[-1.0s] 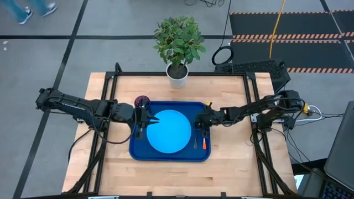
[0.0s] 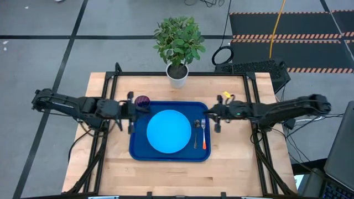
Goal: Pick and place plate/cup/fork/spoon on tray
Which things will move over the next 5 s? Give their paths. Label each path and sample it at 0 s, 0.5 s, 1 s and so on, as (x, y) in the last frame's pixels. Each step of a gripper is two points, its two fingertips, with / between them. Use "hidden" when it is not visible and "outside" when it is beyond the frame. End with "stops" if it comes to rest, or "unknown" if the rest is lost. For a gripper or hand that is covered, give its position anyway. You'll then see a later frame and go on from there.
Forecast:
robot's left gripper: (151, 112)/(151, 114) (138, 112)/(138, 113) (135, 115)/(135, 117) (136, 120)/(136, 121) (137, 124)/(137, 125) (138, 120)/(138, 121) stops
robot's right gripper: (201, 114)/(201, 113) (217, 117)/(217, 116) (218, 121)/(218, 120) (218, 122)/(218, 121) (218, 122)/(218, 121) (218, 122)/(218, 121) (218, 122)/(218, 121) (221, 125)/(220, 124) stops

